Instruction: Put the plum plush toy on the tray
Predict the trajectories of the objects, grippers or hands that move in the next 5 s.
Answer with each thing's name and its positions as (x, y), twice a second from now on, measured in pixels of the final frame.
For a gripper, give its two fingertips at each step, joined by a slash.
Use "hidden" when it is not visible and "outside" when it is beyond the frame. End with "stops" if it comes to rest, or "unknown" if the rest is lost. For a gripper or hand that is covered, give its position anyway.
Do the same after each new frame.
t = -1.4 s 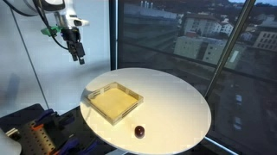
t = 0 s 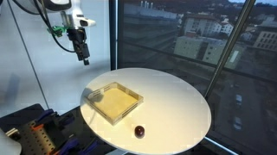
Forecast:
gripper: (86, 65)/(81, 61) (90, 66)/(85, 60) (94, 66)/(90, 60) (102, 68)/(98, 61) (111, 70)/(107, 63) (119, 73)/(114, 65) (126, 76)/(122, 67) (132, 78)/(128, 70) (135, 84)/(131, 75) (137, 92)/(133, 82) (139, 100)/(134, 89)

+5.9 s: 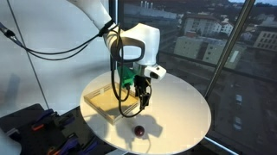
gripper: (141, 109)/(137, 97) (140, 117)/(136, 104) (141, 123)/(136, 110) (140, 129)/(136, 115) (142, 134)/(138, 120) (143, 137)/(139, 123) (144, 138)/(139, 124) (143, 137)/(139, 123) (143, 136)/(138, 123) (141, 138)/(137, 124) (140, 137)/(137, 128)

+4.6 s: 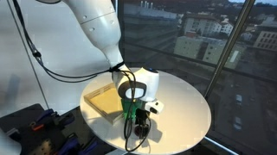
dark purple plum toy: (139, 131) (140, 131) (140, 131) (141, 128) (143, 124) (144, 120) (146, 116) (147, 111) (147, 107) (146, 105) (144, 103)
gripper: (141, 138)/(137, 125) (140, 137)/(137, 129) (140, 137)/(137, 129) (141, 135)/(138, 127) (142, 130)/(140, 122) (144, 125)/(141, 117) (146, 121)/(143, 113) (147, 117)/(144, 109) (148, 113)/(144, 105) (147, 110)/(142, 103) (146, 108)/(140, 101)

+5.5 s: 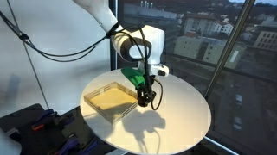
dark purple plum toy: (143, 102) (140, 98) (136, 94) (133, 91) (129, 87) (124, 84) (120, 81) (117, 79) (115, 76) (115, 75) (114, 78)
gripper: (145, 106)/(139, 100) (142, 103)/(137, 97) (138, 98)/(133, 93) (135, 94)/(130, 89) (131, 91)/(125, 86) (126, 87)/(121, 83) (122, 85)/(117, 81) (119, 82)/(114, 78) (118, 79)/(112, 76) (117, 78)/(111, 75) (116, 81)/(110, 77)

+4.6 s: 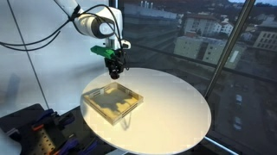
dark purple plum toy: (115, 75) (114, 79) (114, 83) (113, 87) (113, 91) (113, 94) (114, 97) (114, 98) (118, 99) (126, 101) (128, 103)
gripper: (117, 78)/(111, 75) (116, 82)/(110, 78) (116, 86)/(110, 83) (116, 90)/(110, 87) (115, 94)/(109, 90) (115, 97)/(110, 94) (116, 100)/(111, 96) (116, 101)/(111, 97) (118, 101)/(110, 96) stops

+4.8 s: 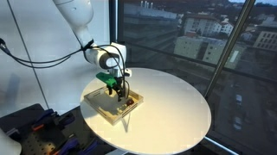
dark purple plum toy: (130, 102) (125, 103) stops
gripper: (119, 101)/(111, 95) (120, 100)/(112, 93) (122, 96)/(114, 90) (122, 93)/(114, 87) (120, 89)/(112, 83) (118, 86)/(109, 80) (116, 83)/(106, 77) (115, 78)/(105, 72) (114, 75)/(105, 69) (113, 73)/(103, 67) (110, 71)/(101, 65)

